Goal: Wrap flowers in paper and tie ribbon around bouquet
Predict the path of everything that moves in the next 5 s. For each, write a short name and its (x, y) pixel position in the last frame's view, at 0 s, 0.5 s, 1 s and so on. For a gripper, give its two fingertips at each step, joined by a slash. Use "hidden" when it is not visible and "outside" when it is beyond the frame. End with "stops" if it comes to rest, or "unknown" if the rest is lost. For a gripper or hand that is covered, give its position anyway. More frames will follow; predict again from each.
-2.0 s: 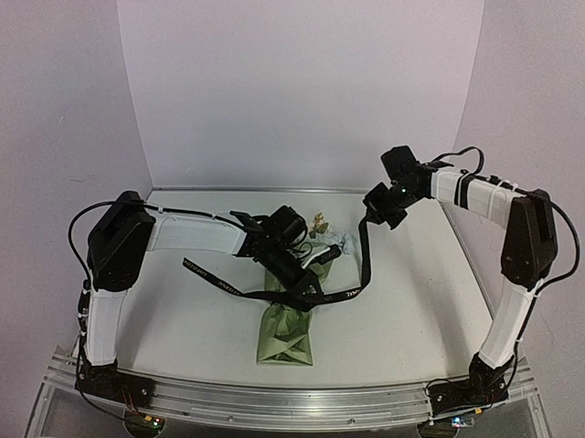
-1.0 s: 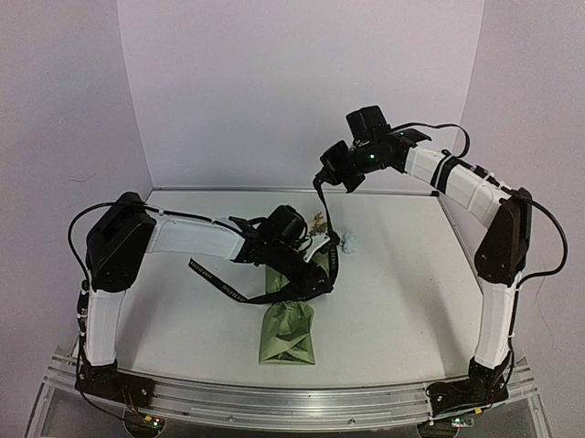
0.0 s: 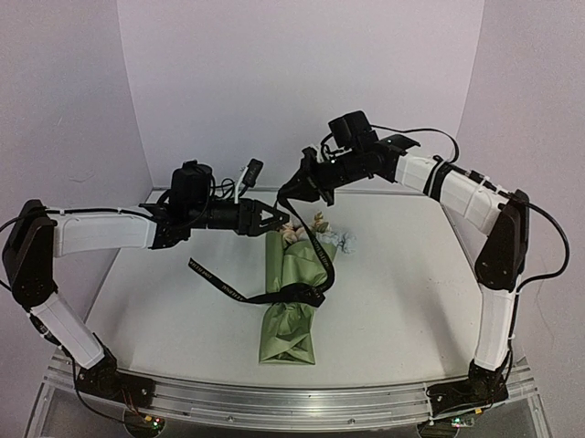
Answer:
black printed ribbon: (287, 280) (287, 280) (286, 280) (285, 281) (283, 281) (282, 280) (280, 280) (279, 280) (279, 283) (280, 288) (281, 291)
left gripper: (289, 216)/(288, 221) (288, 215)/(288, 219) (288, 213)/(289, 218) (288, 213)/(288, 216) (284, 214)/(283, 218) (279, 216)/(279, 220) (275, 217)/(274, 222) (271, 217)/(270, 222) (287, 248)/(285, 253) (316, 292)/(313, 297) (344, 313)/(341, 318)
right gripper: (278, 193)/(281, 196) (275, 194)/(277, 198) (272, 197)/(274, 200) (272, 200)/(275, 204) (287, 227)/(290, 233) (303, 257)/(307, 264) (319, 286)/(323, 295) (323, 292)/(326, 300) (319, 282)/(322, 288) (312, 265)/(316, 269) (309, 258)/(313, 261)

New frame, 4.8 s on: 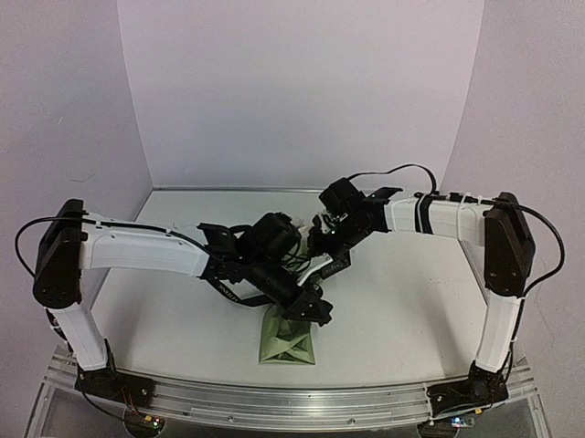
left gripper: (332, 316)/(328, 321) (357, 309)/(355, 314) (348, 281)/(347, 286) (358, 297)/(357, 303) (389, 328)/(387, 335) (355, 343)/(352, 348) (313, 314)/(311, 319) (298, 258)/(296, 264) (301, 265)/(297, 272) (303, 270)/(299, 277) (296, 268)/(294, 273)
right gripper: (309, 256)/(313, 259) (309, 260)/(313, 263) (309, 262)/(313, 264) (309, 262)/(313, 265) (309, 262)/(313, 265) (308, 265)/(312, 268) (308, 266)/(311, 270) (307, 266)/(311, 270) (301, 262)/(304, 266) (296, 260)/(299, 263) (303, 266)/(308, 270)

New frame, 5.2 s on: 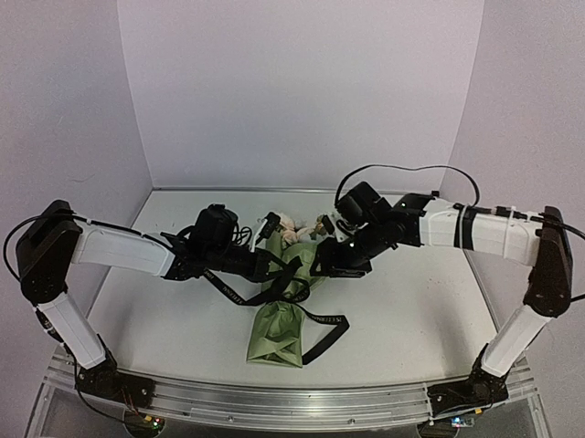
black printed ribbon: (284, 297) (283, 296) (283, 296) (283, 296) (283, 296) (282, 301) (281, 307) stops
left gripper: (290, 266)/(289, 270) (283, 255)/(282, 259) (279, 251)/(278, 255) (274, 248)/(274, 251) (270, 245)/(269, 248) (272, 267)/(271, 271) (278, 302)/(275, 308) (283, 335)/(279, 341) (284, 335)/(280, 341) (281, 312)/(277, 317) (277, 288)/(274, 293)
right gripper: (310, 271)/(315, 276) (297, 295)/(305, 301) (297, 298)/(305, 305) (300, 297)/(307, 304) (302, 297)/(308, 304) (298, 294)/(304, 301) (291, 291)/(295, 297) (285, 288)/(288, 294) stops

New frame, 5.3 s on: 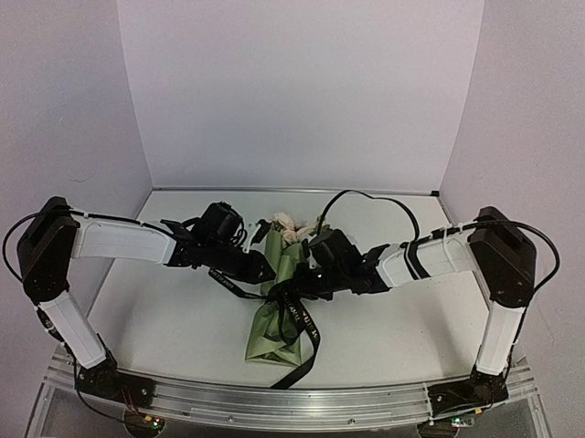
right gripper: (286, 287)/(290, 293) (283, 285)/(286, 291) (280, 284)/(283, 289) (280, 284)/(283, 289) (280, 282)/(283, 287) (274, 282)/(278, 287) (270, 278)/(274, 283) stops

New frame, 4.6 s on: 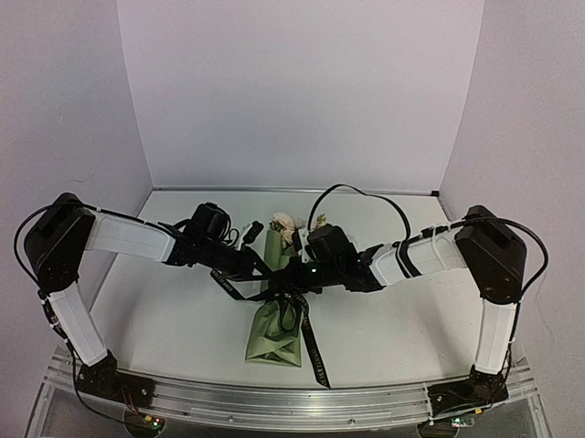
right gripper: (271, 276)/(275, 281) (270, 273)/(273, 278) (268, 275)/(271, 280) (267, 273)/(271, 278) (266, 270)/(270, 276) (267, 269)/(271, 275) (273, 270)/(278, 278) (286, 274)/(294, 285) (292, 276)/(300, 287) (297, 283)/(301, 292) (289, 300)/(296, 309)

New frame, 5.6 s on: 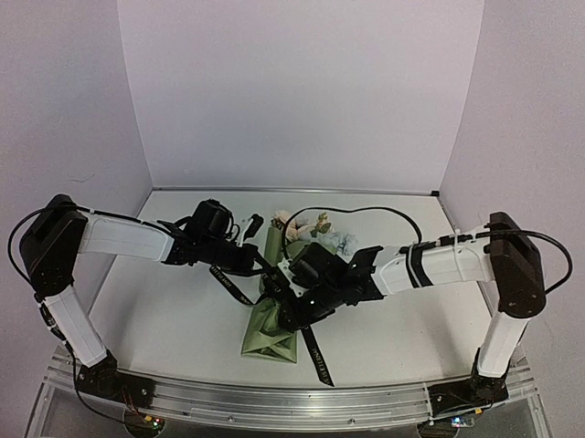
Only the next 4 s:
green paper-wrapped bouquet: (290, 281) (290, 281) (290, 281) (290, 281) (291, 281) (292, 282) (297, 283) (301, 284) (314, 283)
black printed ribbon: (282, 303) (281, 301) (281, 298) (280, 299) (279, 298) (278, 297) (279, 299) (280, 300) (299, 303)
left gripper: (271, 267)/(269, 271) (269, 266)/(267, 269) (264, 263)/(262, 266) (250, 274)/(247, 278) (234, 275)/(232, 279) (218, 275)/(216, 279) (212, 281)/(210, 285) (207, 284)/(206, 287) (202, 281)/(200, 285)
right gripper: (279, 320)/(290, 330) (285, 320)/(292, 327) (303, 320)/(308, 325) (313, 315)/(317, 320) (328, 315)/(331, 319) (346, 315)/(348, 319) (353, 312)/(355, 316) (359, 308)/(361, 313) (373, 309)/(376, 314)

